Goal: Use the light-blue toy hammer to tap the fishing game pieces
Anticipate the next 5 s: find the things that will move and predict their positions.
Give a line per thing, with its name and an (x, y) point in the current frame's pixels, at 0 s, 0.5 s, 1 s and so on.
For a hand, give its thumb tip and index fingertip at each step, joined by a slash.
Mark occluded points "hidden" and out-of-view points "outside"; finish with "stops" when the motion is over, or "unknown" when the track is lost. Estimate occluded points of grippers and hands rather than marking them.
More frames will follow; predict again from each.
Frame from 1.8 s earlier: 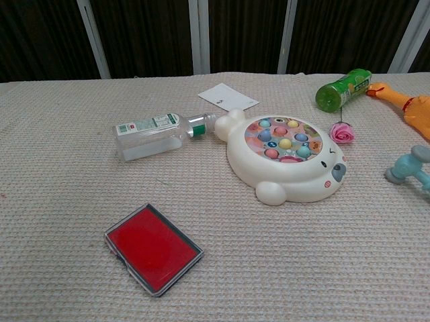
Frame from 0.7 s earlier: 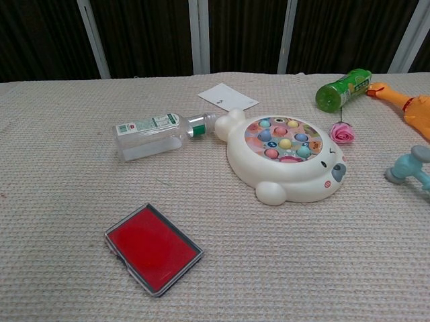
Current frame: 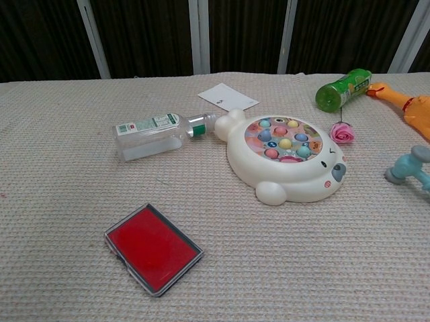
five-fingered robot hand: outside outside outside outside (425, 178)/(429, 164) (418, 176)/(429, 164) (415, 178)/(428, 165) (412, 179)/(426, 166) (411, 177)/(424, 165) stops

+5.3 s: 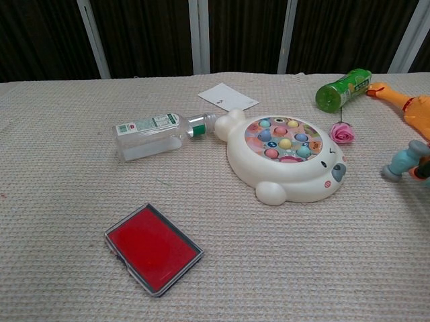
light-blue toy hammer: (420, 170) (419, 164) (418, 156) (418, 153) (418, 153) (417, 148) (413, 140) (405, 147) (394, 135) (379, 128) (362, 125)
five-fingered robot hand: (411, 172)/(422, 161) (407, 166)/(419, 156) (406, 157)/(417, 146) (406, 155)/(417, 143) (406, 155)/(416, 142) (405, 149)/(415, 136) (397, 142)/(408, 129) (388, 148)/(398, 134) (375, 138)/(383, 123) (361, 130)/(369, 115) (344, 126)/(352, 112)

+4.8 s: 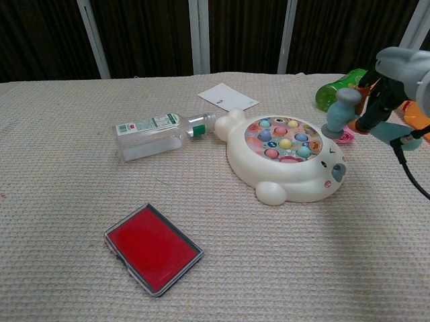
light-blue toy hammer: (368, 124) (353, 127) (347, 133) (347, 137) (343, 137) (341, 138) (339, 139) (335, 140) (333, 142) (330, 128) (320, 126)
five-fingered robot hand: (350, 125)/(358, 111) (335, 128)/(343, 115) (330, 134)/(337, 119) (329, 138)/(337, 123) (325, 139)/(333, 125) (323, 140)/(330, 125) (323, 141)/(329, 127) (319, 144)/(325, 129) (318, 146)/(324, 131) (314, 132)/(319, 115) (304, 131)/(309, 114)

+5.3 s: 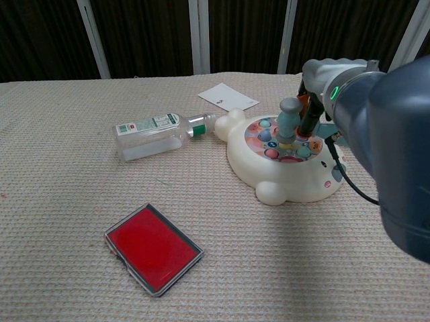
light-blue toy hammer: (313, 127) (312, 132) (319, 117) (369, 111) (413, 131) (425, 152) (427, 165) (427, 172) (428, 176) stops
five-fingered robot hand: (298, 134)/(302, 115) (296, 139)/(300, 121) (304, 122)/(308, 105) (352, 113)/(359, 98) (405, 135)/(414, 122) outside outside outside outside outside outside

